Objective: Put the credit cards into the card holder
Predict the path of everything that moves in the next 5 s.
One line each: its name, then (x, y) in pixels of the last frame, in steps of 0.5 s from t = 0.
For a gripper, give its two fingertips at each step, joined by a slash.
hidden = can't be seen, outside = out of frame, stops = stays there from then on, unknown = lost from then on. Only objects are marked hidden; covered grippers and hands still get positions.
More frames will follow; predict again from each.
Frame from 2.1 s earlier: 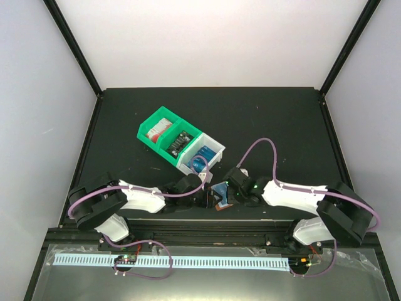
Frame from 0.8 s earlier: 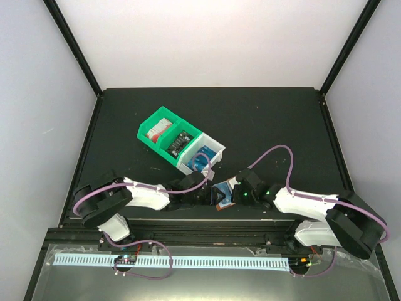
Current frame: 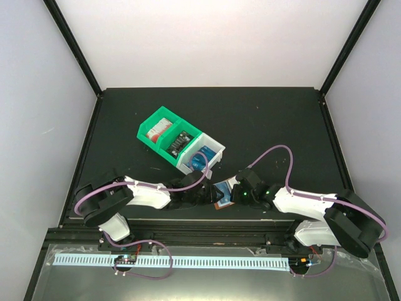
brown card holder: (226, 193) (225, 193) (225, 193) (227, 193) (231, 193) (234, 193) stops
blue credit card: (201, 157) (201, 157) (201, 157) (201, 157) (201, 157) (201, 157) (201, 157) (201, 160) (201, 163) (200, 166) hidden
robot's left gripper: (217, 197)/(224, 195) (217, 197)/(222, 194) (219, 195)/(224, 193) (223, 194)/(228, 194) (231, 192)/(237, 192) (240, 189)/(249, 190) (234, 179)/(247, 183) (179, 156)/(201, 159) (138, 165)/(161, 161) stops
robot's right gripper: (231, 195)/(232, 195) (230, 195)/(231, 195) (230, 195)/(231, 195) (233, 195)/(235, 196) (239, 193)/(240, 193) (257, 186)/(259, 186) (257, 181)/(262, 182) (225, 156)/(239, 153) (184, 162)/(198, 154) (181, 174)/(193, 166) (180, 176)/(190, 169)

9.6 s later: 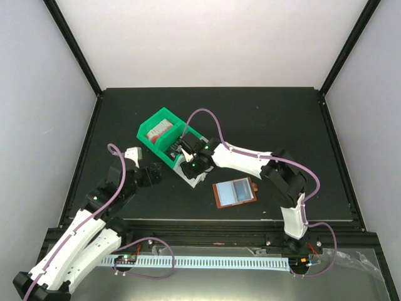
blue credit card: hidden hidden (198, 167) (213, 171) (236, 177) (236, 185) (236, 192) (236, 195) (234, 196) (232, 196) (228, 197)
robot's left gripper: (140, 168)/(162, 165) (140, 168)/(162, 164) (140, 168)/(162, 164) (154, 167)/(174, 168) (194, 181)/(207, 186) (208, 190)/(220, 195) (206, 193)/(215, 196) (209, 194)/(215, 196) stops
robot's right gripper: (186, 174)/(188, 173) (186, 173)/(188, 172) (190, 167)/(190, 167) (206, 152)/(206, 152) (238, 176)/(239, 176) (239, 185)/(239, 185) (239, 191)/(239, 191) (240, 195)/(240, 195) (238, 194)/(238, 194) (236, 194)/(236, 194) (231, 195)/(232, 195)

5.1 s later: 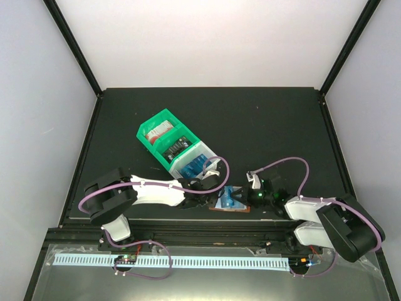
brown card holder: (230, 199) (230, 200) (230, 200) (229, 200) (227, 201) (227, 200) (227, 200) (227, 198) (227, 194) stops
blue credit card: (227, 197) (225, 198) (223, 198) (221, 199) (219, 200) (219, 200) (219, 200) hidden hidden hidden (218, 191)
robot's left gripper: (210, 194)/(214, 195) (209, 194)/(214, 195) (209, 193)/(214, 195) (204, 198)/(207, 200) (205, 201)/(208, 202) (205, 197)/(208, 199) (182, 161)/(195, 162) (163, 165)/(178, 163) (161, 167)/(175, 164) (154, 167)/(171, 163) (159, 152)/(171, 148)
robot's right gripper: (230, 195)/(230, 195) (227, 197)/(228, 197) (226, 194)/(232, 196) (223, 197)/(228, 198) (217, 199)/(223, 201) (222, 193)/(230, 194) (220, 185)/(231, 183) (218, 218)/(233, 213) (217, 214)/(229, 211) (214, 202)/(227, 199) (209, 156)/(222, 154)

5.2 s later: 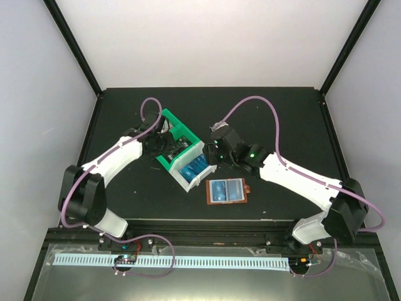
robot's left gripper: (165, 149)/(176, 144) (168, 147)/(179, 144) (166, 153)/(176, 151) (165, 154)/(176, 152) (168, 153)/(174, 152) (166, 152)/(172, 151) (167, 152)/(176, 151) (165, 154)/(175, 152) (166, 153)/(172, 152) (161, 154)/(168, 153) (155, 159)/(161, 158)
robot's right gripper: (204, 150)/(217, 148) (213, 156)/(227, 152) (215, 157)/(229, 152) (216, 158)/(229, 153) (217, 160)/(230, 155) (217, 160)/(230, 155) (217, 160)/(230, 155) (217, 160)/(230, 155) (215, 161)/(228, 156) stops

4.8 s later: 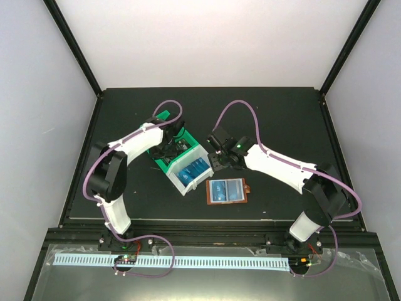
black credit card: (175, 150) (174, 150) (174, 150) (169, 148) (173, 134) (199, 163) (198, 178) (194, 184) (203, 185) (215, 186) (221, 187)
green and white card bins: (175, 152) (175, 152) (175, 152) (173, 154) (173, 154) (173, 154) (172, 149) (171, 143) (171, 141) stops
robot's left gripper: (157, 157)/(163, 156) (155, 158)/(163, 156) (159, 157)/(162, 157) (158, 153)/(159, 153) (172, 127)/(173, 127) (197, 158)/(197, 158) (194, 188)/(194, 188) (192, 182)/(193, 182) (199, 173)/(200, 173) (215, 178)/(216, 178) (219, 182)/(220, 182)
robot's right gripper: (212, 162)/(226, 158) (212, 162)/(225, 158) (212, 162)/(225, 158) (212, 161)/(225, 157) (207, 141)/(221, 139) (225, 161)/(238, 163) (232, 185)/(245, 187) (231, 186)/(244, 188) (235, 187)/(246, 188) (242, 195)/(254, 195) (243, 199)/(254, 199)

